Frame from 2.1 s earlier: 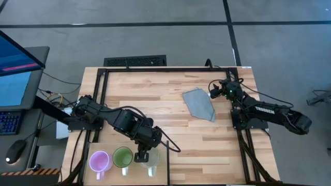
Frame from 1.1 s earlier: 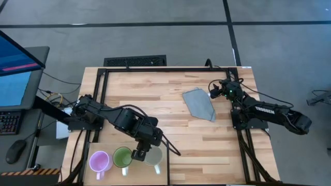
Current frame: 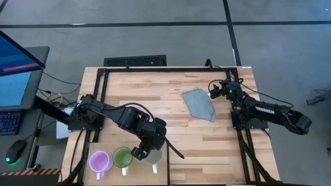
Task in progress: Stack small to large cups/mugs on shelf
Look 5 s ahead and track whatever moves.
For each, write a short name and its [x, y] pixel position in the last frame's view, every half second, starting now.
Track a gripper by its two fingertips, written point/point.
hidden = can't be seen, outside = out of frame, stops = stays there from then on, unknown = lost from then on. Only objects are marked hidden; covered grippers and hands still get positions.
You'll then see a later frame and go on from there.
robot's left gripper: [157, 144]/[154, 149] [157, 145]/[154, 150] [159, 142]/[155, 148] [161, 141]/[155, 151] [161, 142]/[155, 152] [158, 122]/[154, 133] [132, 70]/[137, 82] [115, 59]/[122, 70] [108, 70]/[115, 79] [109, 80]/[113, 90] [102, 75]/[108, 83]
robot's right gripper: [213, 84]/[219, 82] [213, 84]/[219, 82] [213, 84]/[219, 82] [213, 84]/[219, 82] [213, 84]/[219, 82] [213, 84]/[219, 82] [213, 84]/[219, 82] [211, 85]/[217, 82] [209, 84]/[214, 81] [203, 85]/[208, 80] [209, 72]/[213, 67]

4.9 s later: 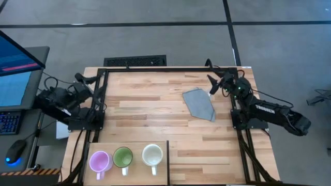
robot's left gripper: [103, 77]/[109, 84] [101, 75]/[108, 82] [104, 76]/[111, 82] [107, 75]/[114, 80] [109, 67]/[117, 71] [109, 67]/[116, 71] [104, 71]/[111, 76] [112, 76]/[118, 81] [113, 77]/[120, 82] stops
robot's right gripper: [207, 75]/[212, 70] [216, 67]/[221, 63] [215, 69]/[219, 64] [215, 69]/[219, 64] [217, 69]/[221, 64] [219, 69]/[222, 64] [219, 74]/[223, 70] [219, 79]/[224, 74] [215, 81]/[221, 77] stops

